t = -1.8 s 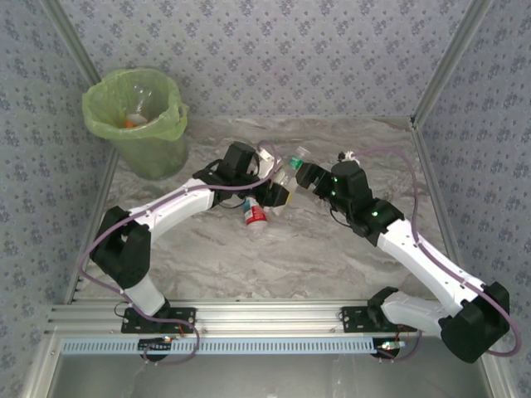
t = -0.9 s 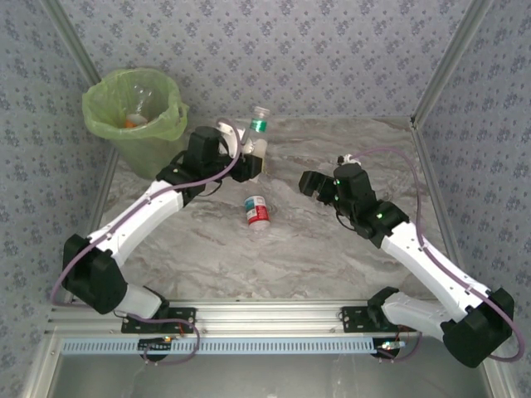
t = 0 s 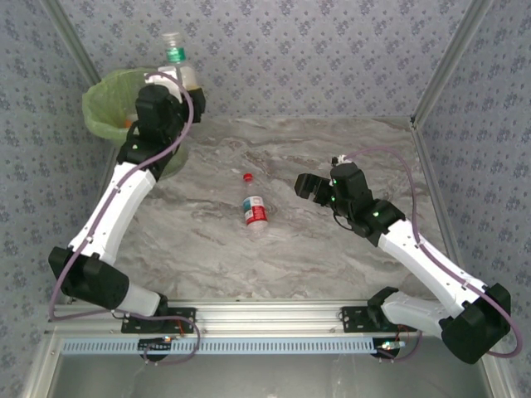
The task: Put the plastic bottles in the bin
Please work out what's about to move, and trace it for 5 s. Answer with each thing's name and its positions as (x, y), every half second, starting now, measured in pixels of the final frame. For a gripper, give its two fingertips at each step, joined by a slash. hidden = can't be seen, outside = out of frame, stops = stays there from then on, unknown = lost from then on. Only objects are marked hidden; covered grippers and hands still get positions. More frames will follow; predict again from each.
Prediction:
clear bottle with green and white label: (183, 79) (143, 57) (124, 58) (140, 86) (148, 97) stops
robot's left gripper: (179, 92)/(196, 90) (133, 69)/(151, 66) (124, 76)/(139, 69) (138, 98)/(150, 88) (137, 104)/(158, 88) (138, 100)/(162, 83) (163, 114)/(192, 103) (197, 151)/(228, 146) (219, 189)/(247, 184) (237, 214)/(264, 208) (245, 215)/(266, 210)

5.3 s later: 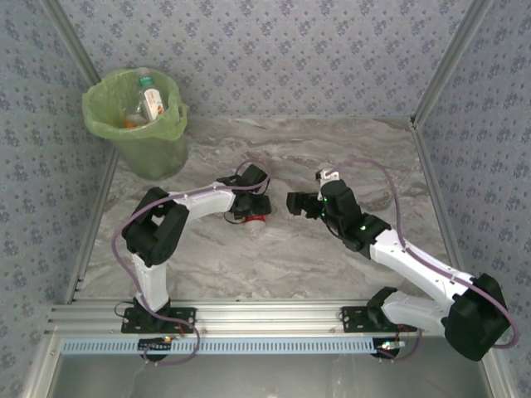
clear bottle with red cap and label: (253, 203) (256, 201) (246, 191) (235, 177) (223, 154) (195, 124) (156, 90) (124, 71) (108, 63) (99, 55) (105, 73)
robot's left gripper: (247, 213)/(264, 210) (253, 209)/(267, 207) (242, 202)/(256, 200) (232, 187)/(245, 185) (220, 163)/(234, 162) (193, 133)/(208, 131) (158, 98)/(173, 95) (125, 84)/(141, 80) (96, 69)/(112, 66) (93, 66)/(109, 65) (99, 83)/(115, 82)
robot's right gripper: (292, 195)/(320, 194) (272, 210)/(298, 193) (269, 212)/(294, 194) (266, 212)/(290, 194) (260, 208)/(284, 191) (253, 201)/(277, 185) (249, 196)/(273, 179) (250, 196)/(275, 180) (252, 195)/(277, 180) stops

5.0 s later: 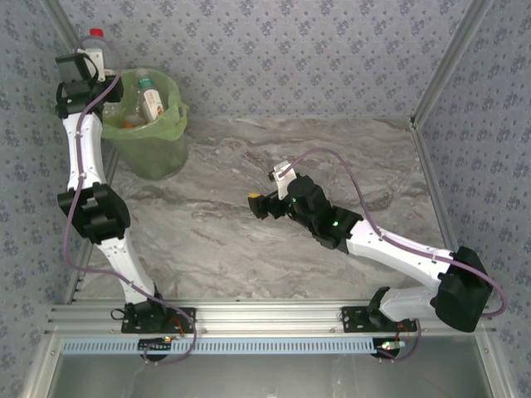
clear bottle with red cap and label: (105, 73) (115, 96) stops
robot's left gripper: (99, 83)/(114, 82) (101, 88)/(125, 89) (102, 85)/(129, 85) (94, 65)/(125, 60) (119, 83)/(150, 79) (123, 147)/(153, 137) (138, 199)/(165, 190) (146, 196)/(173, 190) stops
robot's right gripper: (252, 194)/(279, 180) (252, 196)/(279, 182) (251, 199)/(277, 185) (259, 194)/(288, 181) (291, 179)/(322, 172) (340, 171)/(373, 173) (375, 182)/(405, 193) (373, 186)/(402, 195) (369, 190)/(397, 198) (360, 187)/(388, 191) (353, 190)/(381, 191)

